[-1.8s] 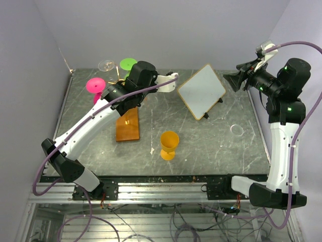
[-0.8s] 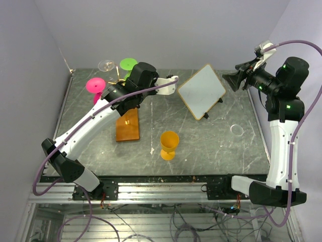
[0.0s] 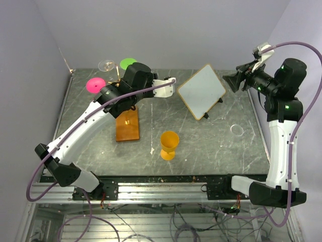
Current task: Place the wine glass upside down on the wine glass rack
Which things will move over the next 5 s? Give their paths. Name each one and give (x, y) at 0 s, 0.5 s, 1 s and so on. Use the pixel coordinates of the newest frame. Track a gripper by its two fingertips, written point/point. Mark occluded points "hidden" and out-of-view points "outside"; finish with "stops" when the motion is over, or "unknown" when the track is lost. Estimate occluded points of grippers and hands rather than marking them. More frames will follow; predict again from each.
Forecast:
orange wine glass: (169, 144) (169, 144) (169, 144) (169, 144) (169, 144) (169, 145) (172, 138) (178, 114) (172, 89) (167, 64) (164, 63)
robot's left gripper: (143, 77)/(145, 86) (142, 74)/(149, 93) (117, 69)/(131, 89) (90, 62)/(110, 78) (88, 61)/(108, 76) (89, 62)/(109, 77) (91, 63)/(111, 78) (102, 64)/(120, 77) (115, 64)/(130, 73) (125, 62)/(138, 67) (133, 66)/(139, 68)
robot's right gripper: (224, 75)/(236, 67) (226, 89)/(239, 81) (200, 111)/(205, 101) (173, 133)/(175, 122) (168, 138)/(169, 129) (169, 137)/(169, 133) (169, 134)/(169, 133) (194, 104)/(194, 103) (204, 65)/(204, 64) (185, 50)/(186, 49) (171, 58)/(171, 57)

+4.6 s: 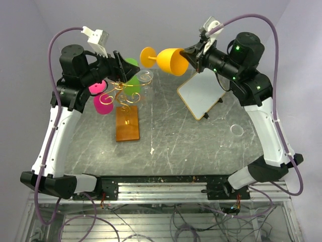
orange wine glass: (166, 60) (163, 64) (160, 67) (157, 69) (153, 71) (148, 76) (133, 100) (125, 112) (123, 111) stops
robot's left gripper: (127, 64)/(139, 68) (134, 67)/(139, 68) (134, 67)/(138, 68) (136, 67)/(136, 67) (130, 62)/(130, 62) (122, 63)/(122, 63) (116, 86)/(116, 86) (109, 92)/(109, 92) (110, 91)/(110, 91) (111, 91)/(111, 91) (109, 89)/(109, 89)
robot's right gripper: (180, 52)/(181, 51) (170, 58)/(171, 57) (171, 58)/(171, 57) (171, 63)/(173, 59) (174, 77)/(185, 57) (185, 82)/(196, 62) (189, 83)/(199, 64) (191, 83)/(202, 64) stops

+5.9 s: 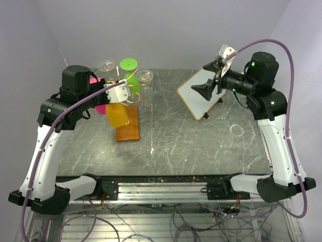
orange wine glass: (116, 108) (113, 110) (111, 113) (112, 115) (114, 116) (115, 116) (116, 116) (116, 115) (115, 111) stops
robot's left gripper: (105, 89)/(105, 89) (102, 91)/(102, 91) (100, 93)/(100, 93) (104, 95)/(104, 95) (107, 97)/(107, 97) (109, 98)/(109, 99) (109, 99)/(110, 103) (109, 97)/(110, 103) (110, 99)/(112, 109) (116, 98)/(121, 115) (101, 75)/(118, 92)
robot's right gripper: (192, 86)/(202, 67) (192, 85)/(203, 67) (193, 86)/(204, 67) (194, 86)/(205, 67) (194, 86)/(205, 67) (195, 86)/(206, 68) (196, 87)/(207, 68) (202, 88)/(216, 70) (216, 97)/(232, 82) (235, 113)/(254, 107) (240, 126)/(255, 123)

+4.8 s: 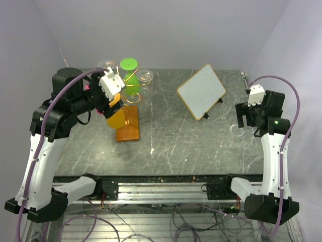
clear wine glass: (234, 136) (234, 136) (233, 131) (232, 125) (212, 105) (196, 79) (191, 62) (189, 60) (188, 63) (187, 65) (177, 69)
robot's left gripper: (111, 84)/(123, 103) (96, 73)/(115, 88) (95, 71)/(114, 87) (92, 70)/(113, 84) (93, 71)/(114, 85) (117, 68)/(133, 79) (134, 56)/(148, 62) (155, 62)/(167, 66) (162, 64)/(166, 65) (162, 64)/(162, 64) (150, 62)/(150, 62)
robot's right gripper: (240, 120)/(258, 116) (240, 129)/(252, 127) (241, 129)/(244, 128) (241, 126)/(242, 126) (224, 97)/(225, 97) (211, 71)/(212, 70) (208, 56)/(209, 55) (208, 55)/(209, 54) (206, 57)/(207, 57) (206, 61)/(207, 60) (204, 68)/(209, 63)

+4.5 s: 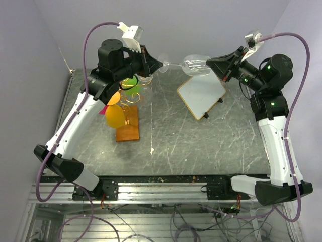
clear wine glass: (188, 65) (178, 69) (167, 73) (161, 92) (158, 99) (154, 103) (148, 104) (144, 105) (139, 109) (133, 112) (132, 114)
robot's left gripper: (163, 64)/(163, 64) (150, 62)/(150, 62) (137, 62)/(137, 62) (137, 74)/(137, 74) (142, 79)/(142, 79) (142, 84)/(142, 84) (138, 85)/(138, 85) (135, 86)/(135, 86) (131, 88)/(131, 88) (129, 92)/(129, 92) (128, 94)/(128, 94)
robot's right gripper: (206, 60)/(207, 60) (204, 68)/(209, 63) (210, 72)/(218, 64) (208, 86)/(224, 75) (203, 108)/(216, 98) (203, 110)/(216, 99) stops

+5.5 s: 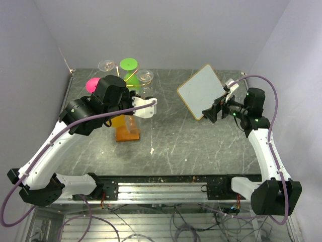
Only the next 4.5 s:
clear wine glass: (132, 116) (133, 116) (136, 115) (137, 114) (138, 113) (137, 111) (136, 108) stops
robot's left gripper: (129, 95)/(129, 95) (131, 96)/(131, 96) (134, 95)/(134, 95) (135, 95)/(135, 95) (135, 94)/(135, 96) (135, 92)/(135, 99) (133, 91)/(133, 103) (119, 83)/(126, 106) (70, 70)/(93, 83) (49, 89)/(75, 87)
robot's right gripper: (202, 111)/(214, 101) (202, 112)/(214, 101) (202, 112)/(214, 101) (202, 112)/(214, 102) (202, 112)/(214, 101) (202, 112)/(214, 101) (202, 112)/(214, 102) (207, 109)/(220, 99) (222, 98)/(241, 94) (228, 89)/(249, 86)

